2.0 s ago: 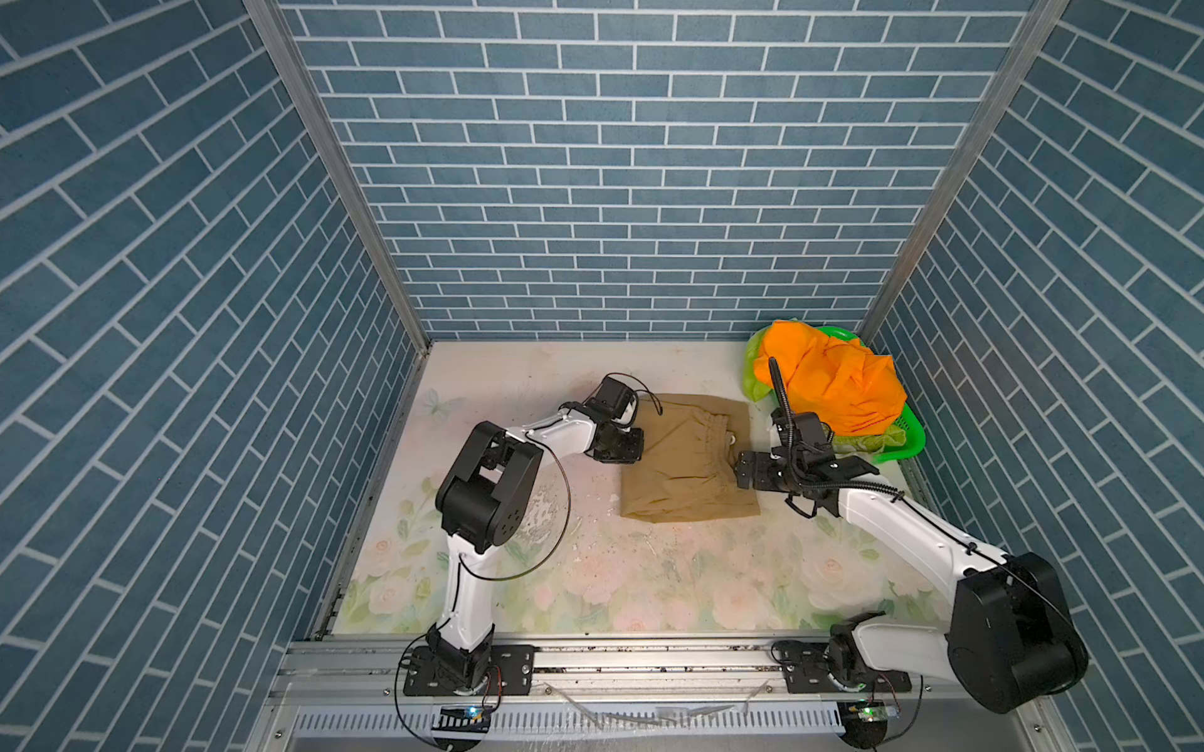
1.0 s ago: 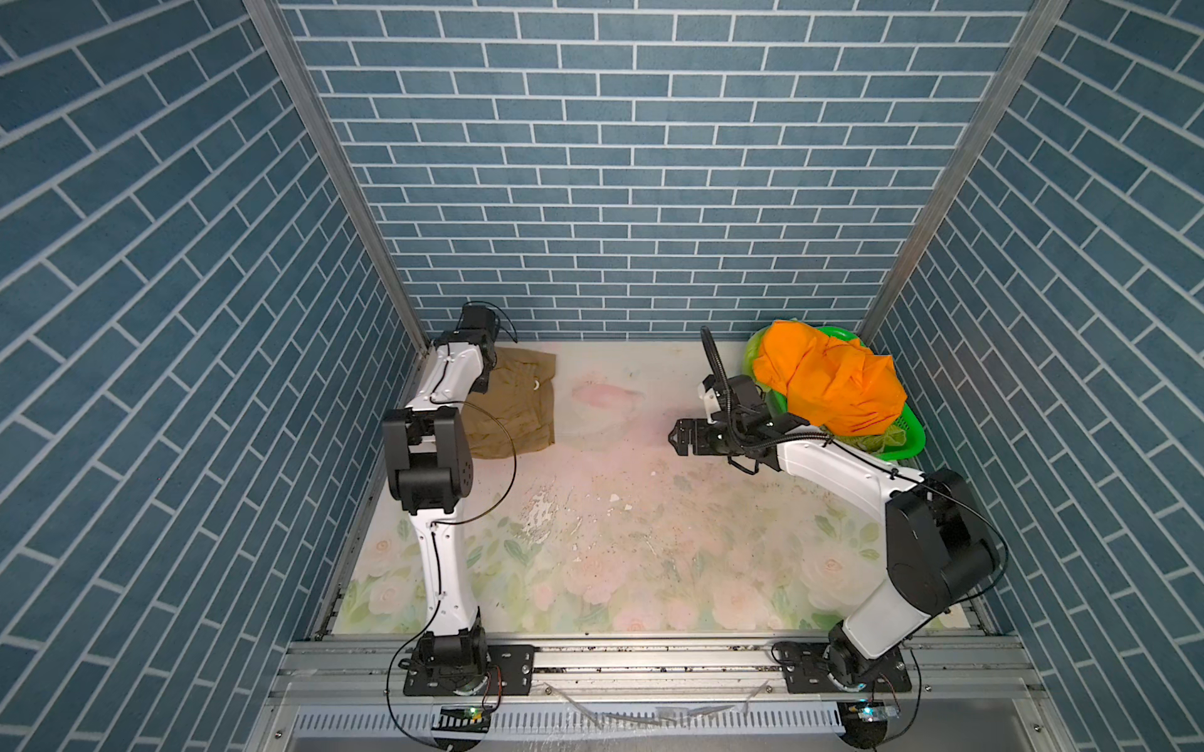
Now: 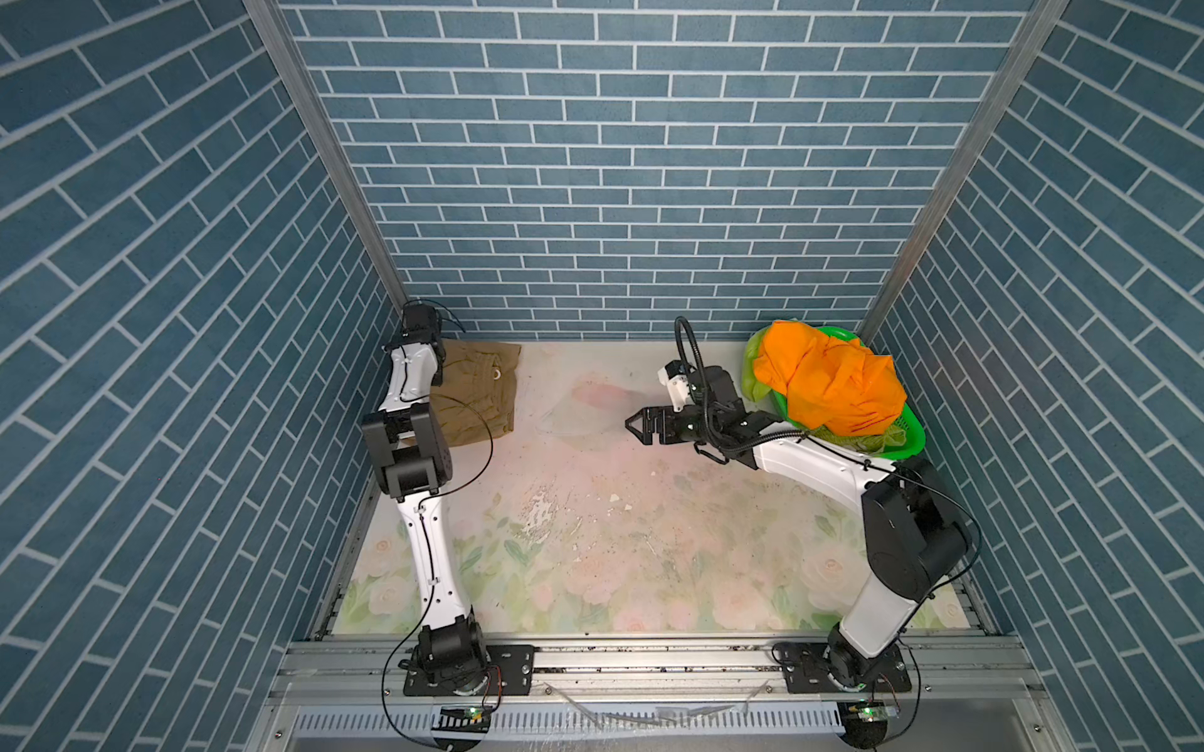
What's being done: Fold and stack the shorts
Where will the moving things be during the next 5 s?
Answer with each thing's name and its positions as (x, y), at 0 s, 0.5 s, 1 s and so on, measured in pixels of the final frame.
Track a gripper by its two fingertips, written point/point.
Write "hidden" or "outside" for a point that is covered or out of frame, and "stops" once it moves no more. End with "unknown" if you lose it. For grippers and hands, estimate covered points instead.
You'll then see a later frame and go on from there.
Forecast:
orange shorts: (833, 378) (833, 378) (833, 378) (830, 376) (828, 375) (822, 372) (774, 346) (753, 421) (754, 421) (753, 418) (729, 418)
robot's left gripper: (407, 381)/(408, 381) (407, 377)/(409, 377) (406, 344)/(452, 346) (601, 288)/(643, 312) (684, 357)/(720, 389) (657, 373)/(699, 399) (561, 361)/(611, 362) (559, 389)/(608, 387) (576, 421)/(621, 419) (622, 434)/(666, 436) (615, 439)/(661, 441)
robot's right gripper: (626, 424)/(659, 421) (619, 429)/(652, 425) (649, 406)/(686, 402) (778, 383)/(823, 398) (793, 414)/(809, 420) (796, 365)/(798, 365) (678, 247)/(679, 247) (698, 366)/(713, 367) (739, 445)/(780, 452) (742, 453)/(777, 466) (701, 390)/(702, 390)

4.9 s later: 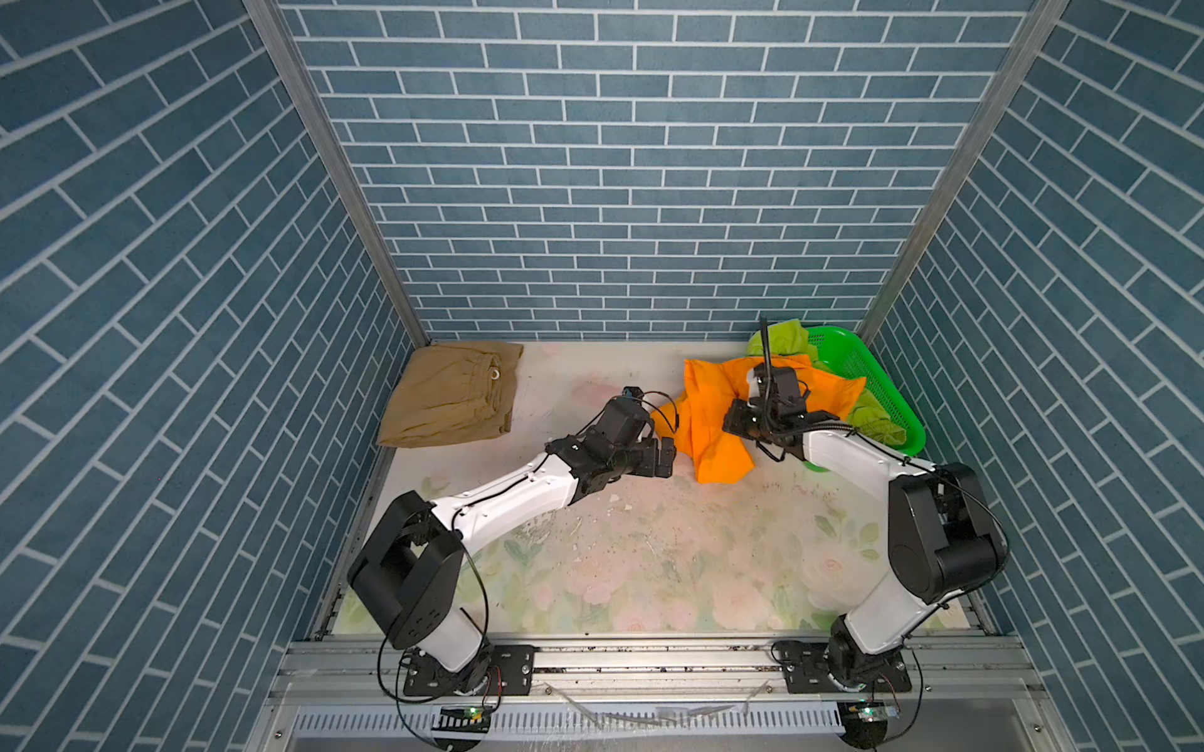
orange shorts: (751, 410) (671, 441) (591, 472) (599, 469) (667, 444) (710, 436) (716, 424) (721, 411) (729, 405) (741, 406) (751, 397)
robot's left gripper: (629, 446)/(674, 451) (551, 425)/(596, 418) (527, 442)/(572, 430) (510, 450)/(550, 431) (519, 459)/(556, 440) (556, 477)/(594, 463) (583, 464)/(622, 454) (579, 445)/(618, 437) (632, 472)/(673, 472) (675, 446)/(718, 455) (675, 427)/(719, 436)
robot's right gripper: (725, 418)/(726, 418) (615, 386)/(617, 386) (636, 450)/(671, 445) (608, 481)/(641, 462) (720, 419)/(721, 419) (726, 431)/(771, 431) (699, 440)/(711, 440) (673, 319)/(675, 319) (732, 386)/(733, 386) (754, 346)/(755, 347) (761, 321)/(762, 322)

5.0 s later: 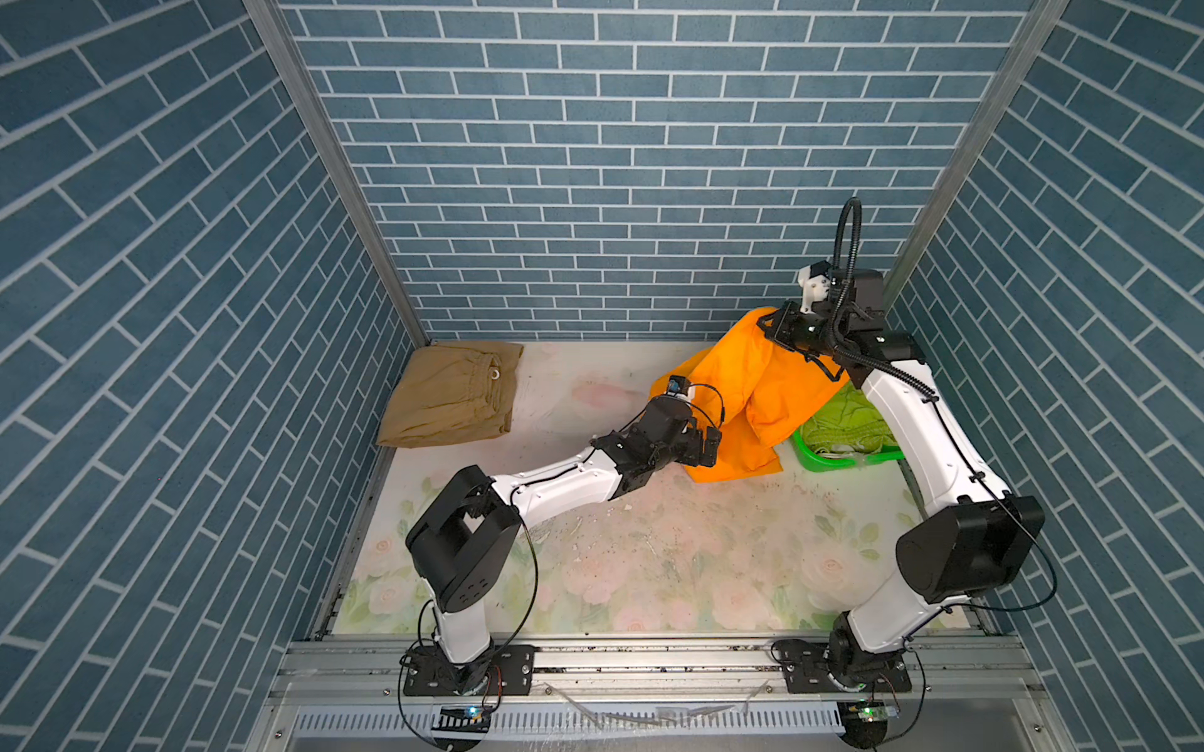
orange shorts: (751, 397) (744, 392) (739, 389) (717, 399) (652, 423) (625, 432) (625, 432) (625, 432) (638, 400) (643, 344) (685, 319)
robot's left gripper: (676, 426)/(721, 436) (692, 422)/(737, 440) (697, 415)/(714, 419) (629, 379)/(631, 379) (522, 403)/(524, 403) (522, 409)/(524, 408) (524, 417)/(526, 416) (525, 417)/(526, 416) (517, 387)/(519, 386) (507, 279)/(509, 278) (440, 236)/(443, 235)
robot's right gripper: (760, 321)/(761, 322) (751, 316)/(752, 316) (750, 309)/(751, 310) (744, 329)/(745, 329) (694, 437)/(719, 444) (698, 452)/(730, 467) (683, 469)/(708, 485) (688, 460)/(693, 464) (729, 380)/(730, 380) (812, 266)/(814, 267) (956, 214)/(957, 214)

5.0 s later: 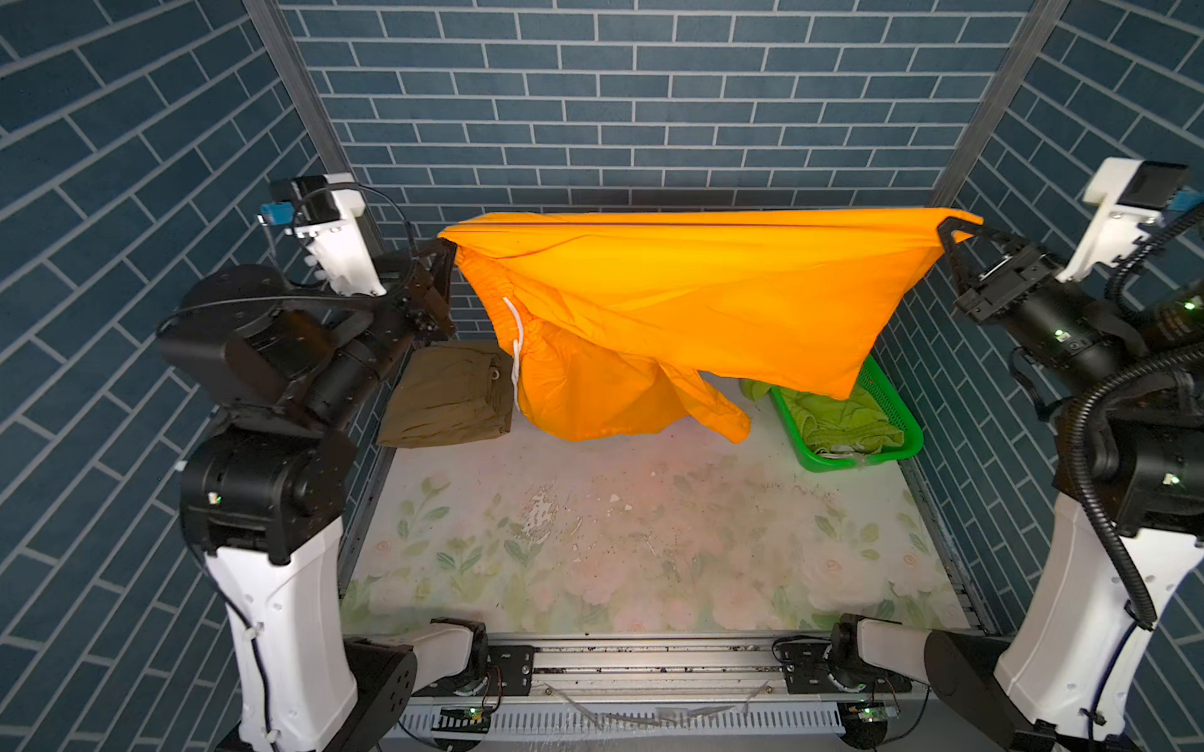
orange shorts: (687, 312) (657, 420) (647, 457) (644, 442) (636, 445) (626, 457) (625, 464) (631, 459) (638, 454) stops
robot's left gripper: (446, 240)/(449, 239) (514, 321)/(516, 321) (526, 381)/(528, 381) (517, 349)/(519, 349) (520, 378)/(522, 378) (491, 400)/(493, 400) (494, 456)/(496, 455) (516, 408)/(518, 407) (512, 406)/(514, 406) (517, 423)/(519, 422) (520, 428)/(522, 427)
robot's right gripper: (944, 221)/(945, 221) (791, 270)/(792, 271) (750, 303)/(751, 304) (764, 299)/(765, 299) (757, 347)/(759, 347) (722, 424)/(723, 424) (713, 509)/(715, 510) (755, 420)/(756, 420) (764, 430)/(765, 431) (756, 432)/(757, 432) (754, 444)/(762, 447)

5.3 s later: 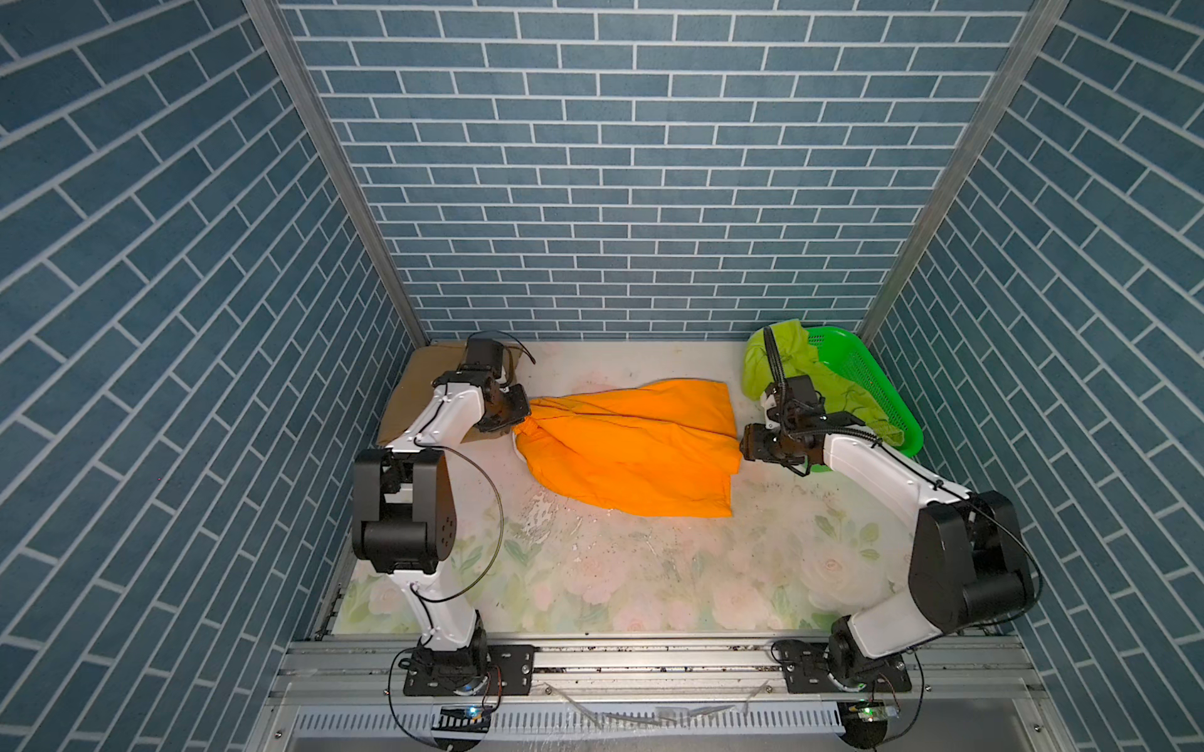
robot's left gripper: (516, 418)/(522, 415) (497, 418)/(533, 395) (458, 444)/(481, 408) (483, 463)/(497, 426) (547, 482)/(569, 452) (576, 442)/(588, 429) (579, 433)/(580, 432) (550, 445)/(551, 444) (550, 452)/(551, 451) (544, 445)/(545, 444) (527, 492)/(537, 481)
robot's right gripper: (740, 448)/(766, 451) (611, 484)/(648, 461) (536, 495)/(568, 464) (561, 451)/(564, 448) (596, 420)/(597, 420) (592, 430)/(592, 430) (590, 426)/(598, 429) (647, 451)/(676, 453) (716, 503)/(746, 505) (736, 461)/(737, 462) (753, 456)/(755, 457)

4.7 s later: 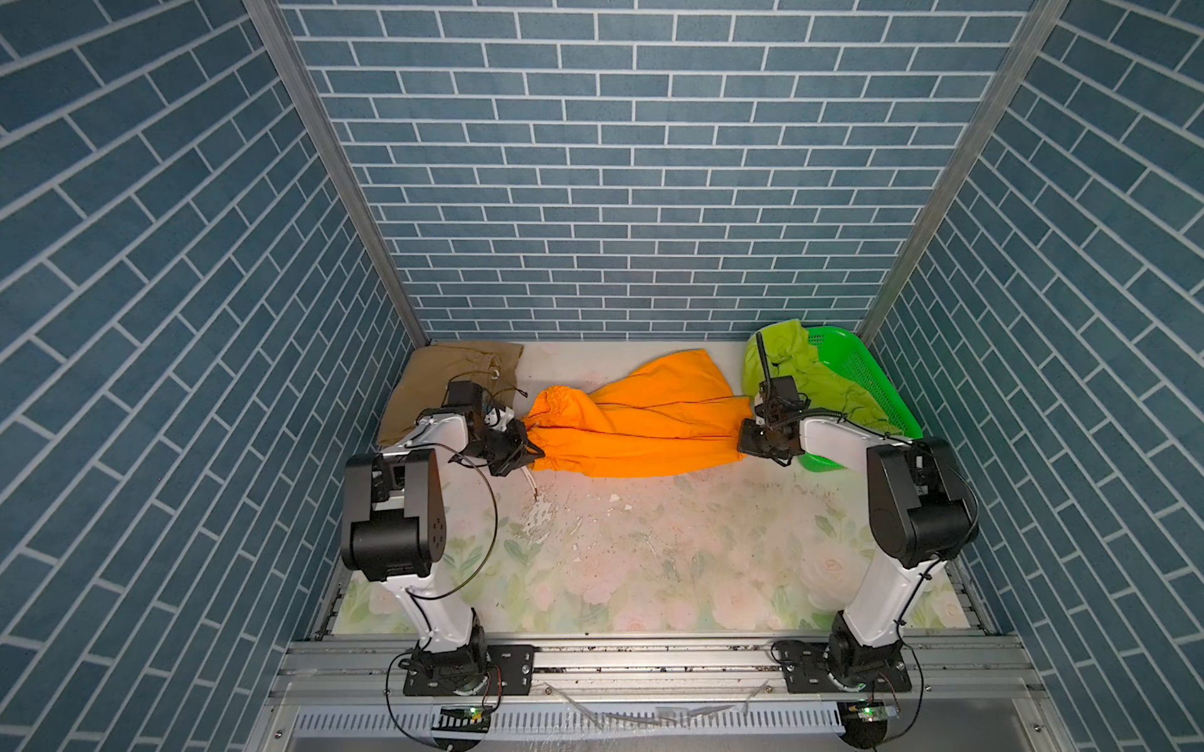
robot's left gripper: (541, 455)/(542, 454) (519, 500)/(537, 480) (543, 453)/(575, 429) (543, 456)/(559, 451) (548, 441)/(550, 441) (532, 430)/(534, 430) (509, 345)/(512, 346) (512, 388)/(514, 389) (501, 431)/(511, 431) (469, 438)/(508, 414) (533, 449)/(565, 425)
robot's right gripper: (747, 445)/(748, 446) (753, 457)/(768, 461) (738, 427)/(779, 436) (731, 433)/(771, 441) (724, 408)/(760, 419) (735, 393)/(736, 393) (763, 309)/(764, 309) (748, 399)/(749, 399) (740, 460)/(741, 461) (747, 470)/(749, 470) (743, 472)/(758, 478)

